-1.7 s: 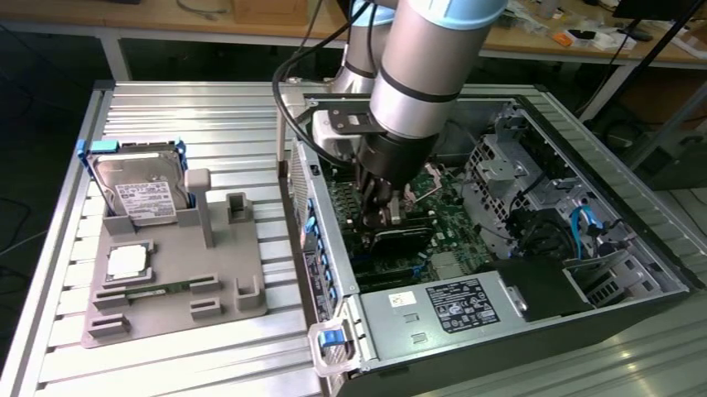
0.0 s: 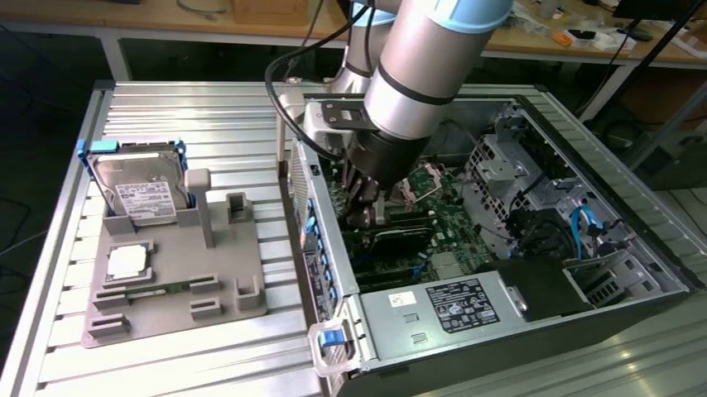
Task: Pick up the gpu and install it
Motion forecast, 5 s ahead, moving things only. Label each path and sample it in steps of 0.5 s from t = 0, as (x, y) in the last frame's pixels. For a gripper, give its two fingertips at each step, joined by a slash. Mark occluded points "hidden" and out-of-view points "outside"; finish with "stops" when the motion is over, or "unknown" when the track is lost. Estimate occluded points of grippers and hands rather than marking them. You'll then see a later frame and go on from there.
gripper: (347, 225)/(347, 225) (341, 223)/(341, 223) (334, 221)/(334, 222) (330, 220)/(330, 220) (331, 219)/(331, 220) (341, 217)/(341, 218) (352, 215)/(352, 216) (348, 213)/(348, 214) (341, 211)/(341, 211) (338, 210)/(338, 210) (335, 208)/(335, 208)

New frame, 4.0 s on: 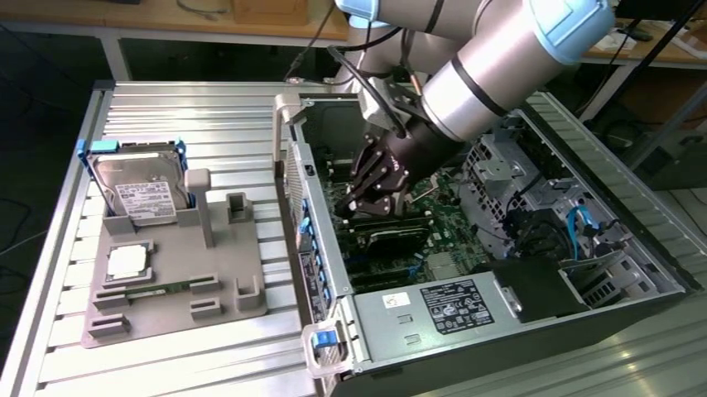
gripper: (341, 211)/(341, 211) (338, 210)/(338, 210) (335, 208)/(335, 208) (323, 209)/(324, 209) stops

